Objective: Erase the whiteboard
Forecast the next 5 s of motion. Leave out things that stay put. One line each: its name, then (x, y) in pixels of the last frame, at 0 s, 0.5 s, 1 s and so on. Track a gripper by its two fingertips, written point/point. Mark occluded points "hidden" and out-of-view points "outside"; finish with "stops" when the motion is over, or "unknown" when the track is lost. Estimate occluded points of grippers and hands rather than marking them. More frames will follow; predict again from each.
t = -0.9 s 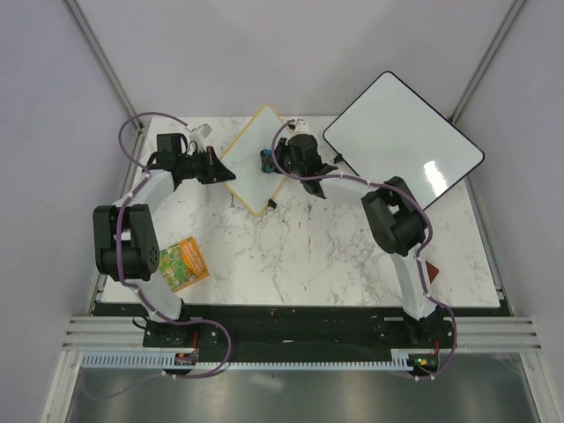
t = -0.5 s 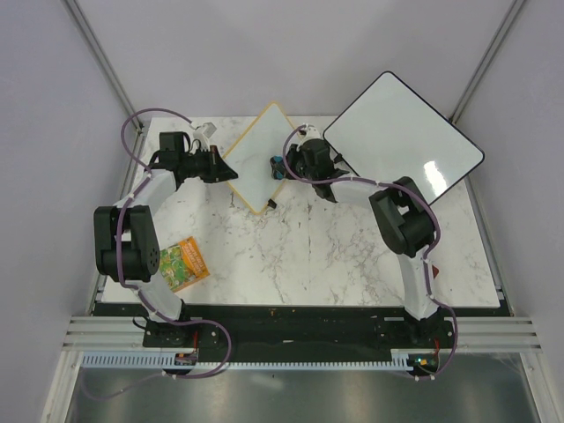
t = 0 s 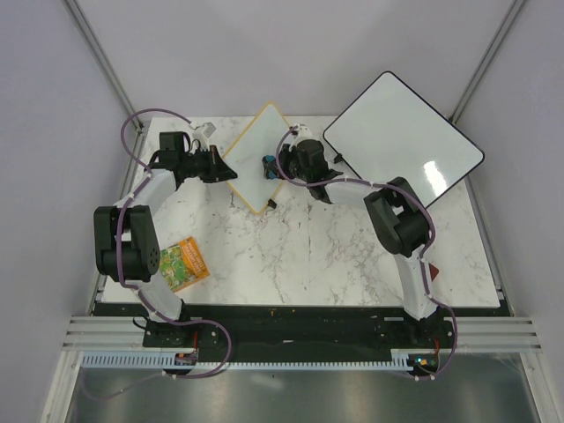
blue eraser: (270, 167) (232, 164) (231, 162) (256, 150) hidden (291, 168) (288, 167) (279, 167) (270, 174) (297, 165) (313, 165)
robot's right gripper: (268, 167)/(268, 167) (230, 165)/(230, 165) (233, 163)/(233, 163) (253, 149)/(253, 149) (291, 163)/(291, 163) (292, 168)/(292, 168) (287, 167)/(287, 167) (277, 167)/(277, 167) (266, 172)/(266, 172) (306, 159)/(306, 159) (314, 164)/(314, 164)

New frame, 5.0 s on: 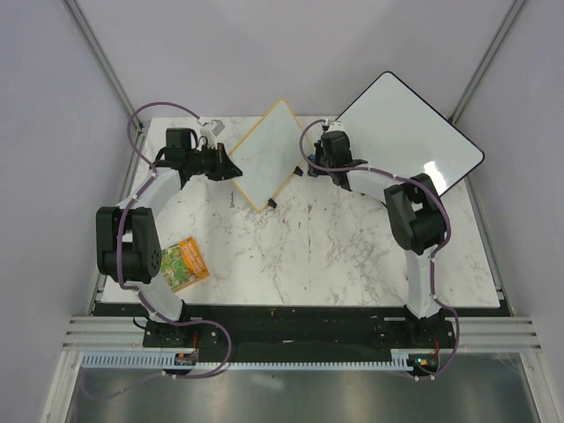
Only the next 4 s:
small yellow-framed whiteboard: (270, 156) (267, 159) (265, 162) (265, 162) (263, 162) stops
blue eraser: (313, 165) (316, 171) (308, 176) (306, 176) (306, 176) hidden hidden hidden (306, 176)
robot's left gripper: (242, 173)/(242, 173) (240, 180)/(245, 181) (234, 185)/(246, 187) (223, 180)/(241, 183) (209, 202)/(230, 202) (208, 213)/(229, 212) stops
robot's right gripper: (314, 164)/(314, 164) (314, 168)/(322, 169) (309, 168)/(323, 169) (305, 172)/(318, 173) (313, 187)/(315, 187) (290, 198)/(290, 198) (285, 198)/(285, 198) (282, 201)/(282, 201) (312, 197)/(315, 196)

